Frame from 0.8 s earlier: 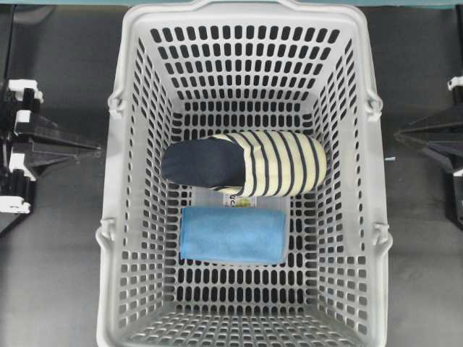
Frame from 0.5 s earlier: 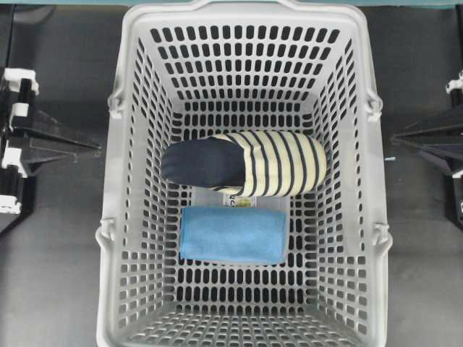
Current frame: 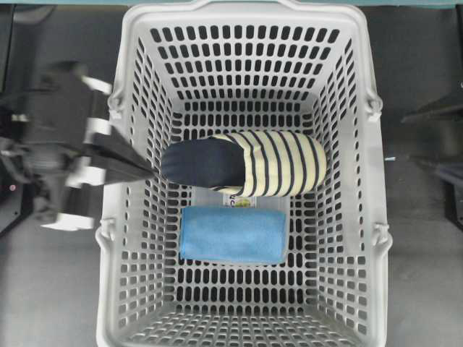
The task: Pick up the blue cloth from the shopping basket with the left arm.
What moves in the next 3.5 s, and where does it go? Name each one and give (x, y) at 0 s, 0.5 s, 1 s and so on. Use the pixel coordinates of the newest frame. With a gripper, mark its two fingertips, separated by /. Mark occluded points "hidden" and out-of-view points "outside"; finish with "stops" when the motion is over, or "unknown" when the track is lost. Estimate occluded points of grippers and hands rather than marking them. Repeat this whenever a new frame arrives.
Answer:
blue cloth: (233, 235) (233, 235) (232, 234) (228, 227) (223, 221) (224, 220) (224, 219) (213, 202)
robot's left gripper: (168, 168)/(167, 174) (238, 179)/(233, 235) (260, 215)/(256, 269) (250, 228)/(247, 257) (262, 223)/(260, 235) (259, 205)/(257, 220) (258, 208)/(257, 223) (225, 195)/(224, 209)
robot's right gripper: (420, 175)/(416, 121) (420, 181)/(416, 118) (432, 179)/(427, 115) (440, 174)/(436, 109) (445, 170)/(442, 105) (444, 169)/(441, 104) (444, 167)/(442, 103) (443, 162)/(442, 99)

